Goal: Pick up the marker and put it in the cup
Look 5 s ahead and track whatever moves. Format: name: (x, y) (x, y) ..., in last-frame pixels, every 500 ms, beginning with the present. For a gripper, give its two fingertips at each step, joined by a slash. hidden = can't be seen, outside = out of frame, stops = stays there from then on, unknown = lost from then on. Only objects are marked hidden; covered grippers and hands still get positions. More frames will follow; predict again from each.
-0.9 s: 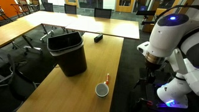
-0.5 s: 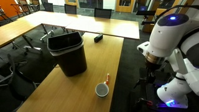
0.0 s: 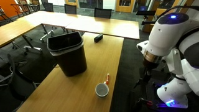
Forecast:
red and white marker: (108, 79) (108, 79) (108, 79) (108, 79) (108, 79) (108, 79) (108, 79) (109, 79) (108, 80) (107, 82) (105, 85)
gripper: (144, 69)/(143, 80) (129, 69)/(122, 75) (118, 71)/(110, 74) (116, 72)/(108, 71) (114, 76)/(106, 75) (110, 77)/(106, 76) (111, 77)/(107, 77) (110, 78)/(108, 77) (109, 76)/(107, 76) (107, 77)/(105, 77) (106, 84)/(104, 84)

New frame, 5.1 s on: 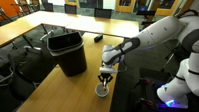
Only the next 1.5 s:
red and white marker: (105, 86) (103, 88) (101, 89) (101, 91)
gripper: (105, 86)/(103, 85) (104, 90)/(101, 90) (102, 90)/(100, 90) (103, 89)/(98, 89)

